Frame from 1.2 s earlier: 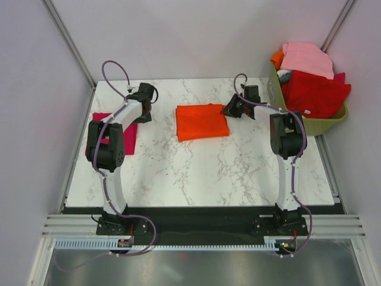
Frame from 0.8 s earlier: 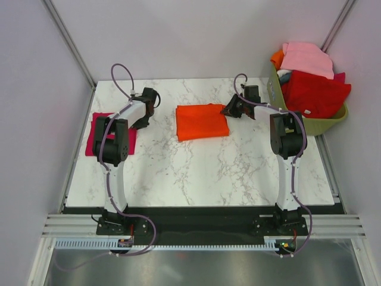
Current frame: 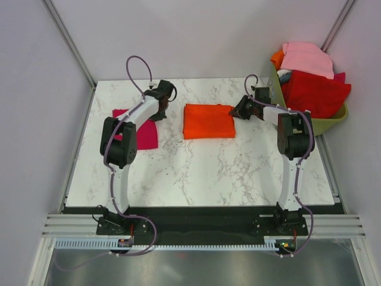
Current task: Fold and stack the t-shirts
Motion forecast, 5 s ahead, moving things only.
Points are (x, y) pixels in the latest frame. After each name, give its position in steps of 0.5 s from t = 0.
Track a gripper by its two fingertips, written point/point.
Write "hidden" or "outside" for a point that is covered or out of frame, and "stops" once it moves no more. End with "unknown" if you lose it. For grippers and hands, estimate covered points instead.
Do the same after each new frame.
orange t-shirt: (209, 122) (209, 122) (209, 122) (209, 121) (207, 121) (200, 121) (175, 115) (146, 127) (135, 133) (135, 130) (135, 127)
robot's left gripper: (153, 121)/(154, 121) (164, 115)/(176, 114) (179, 115)/(189, 112) (181, 112)/(189, 109) (189, 108)/(189, 108) (181, 106)/(181, 106) (147, 102)/(147, 102) (116, 119)/(116, 119) (107, 121)/(107, 121) (109, 119)/(109, 119) (110, 117)/(116, 110)
robot's right gripper: (230, 114)/(231, 115) (230, 109)/(238, 114) (230, 108)/(235, 112) (229, 108)/(232, 110) (229, 108)/(229, 108) (224, 108)/(224, 108) (201, 100)/(201, 100) (165, 117)/(165, 117) (154, 120)/(154, 120) (156, 113)/(156, 113) (156, 110)/(163, 111)

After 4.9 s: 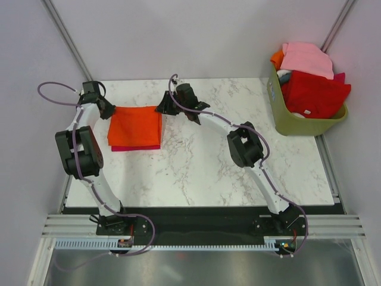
orange t-shirt: (135, 127) (136, 127) (136, 127) (136, 127) (136, 127) (136, 127) (136, 127) (136, 127) (135, 127) (121, 127) (115, 127)
magenta t-shirt: (138, 129) (138, 129) (138, 129) (138, 129) (138, 129) (138, 129) (138, 129) (137, 129) (137, 129) (123, 130) (117, 130)
robot's left gripper: (112, 114)/(114, 112) (108, 114)/(115, 107) (144, 114)/(150, 110) (156, 130)/(159, 127) (161, 134)/(163, 132) (161, 123)/(163, 121) (172, 118)/(175, 117) (171, 129)/(171, 129) (163, 129)/(163, 129) (143, 130)/(143, 130) (163, 130)/(163, 130)
robot's right gripper: (157, 110)/(161, 111) (159, 111)/(167, 112) (180, 113)/(186, 113) (202, 128)/(203, 129) (203, 130)/(203, 130) (204, 129)/(204, 129) (205, 130)/(205, 130) (207, 128)/(208, 128) (208, 128)/(208, 128) (210, 128)/(210, 128) (226, 130)/(228, 130)

